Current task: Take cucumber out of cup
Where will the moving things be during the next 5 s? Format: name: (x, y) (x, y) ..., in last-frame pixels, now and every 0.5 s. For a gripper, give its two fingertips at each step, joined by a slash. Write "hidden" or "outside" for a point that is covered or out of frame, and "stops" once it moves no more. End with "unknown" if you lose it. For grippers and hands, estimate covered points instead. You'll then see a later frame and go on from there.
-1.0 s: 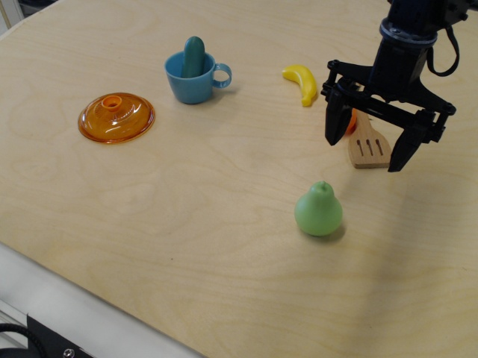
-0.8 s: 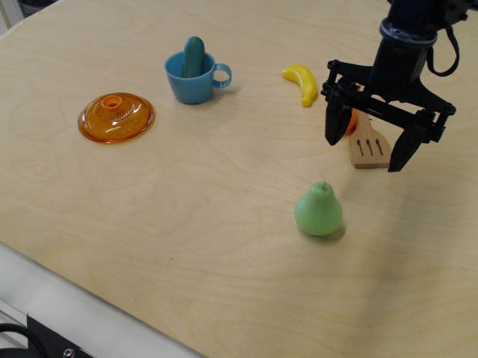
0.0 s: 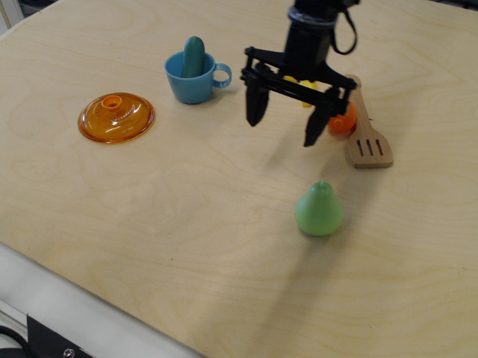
green toy cucumber: (192, 65) (192, 65) (192, 65) (192, 65) (192, 65) (193, 65) (193, 66) (196, 56) (218, 43) (252, 92) (267, 135)
black robot gripper: (252, 125)/(308, 145) (208, 91)/(261, 107) (169, 64)/(219, 78) (156, 61)/(204, 73) (170, 57)/(214, 66) (177, 54)/(213, 61) (184, 54)/(208, 59) (185, 39)/(210, 44) (208, 25)/(234, 30) (244, 72)/(271, 80) (259, 114)/(288, 125)

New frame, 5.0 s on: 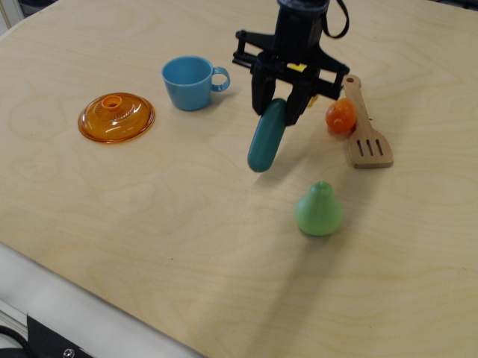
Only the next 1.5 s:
green toy cucumber: (267, 135) (260, 161) (253, 187) (252, 187)
black robot gripper: (259, 114)/(288, 125) (252, 140)/(280, 151) (246, 166)/(271, 176) (228, 166)/(279, 185)

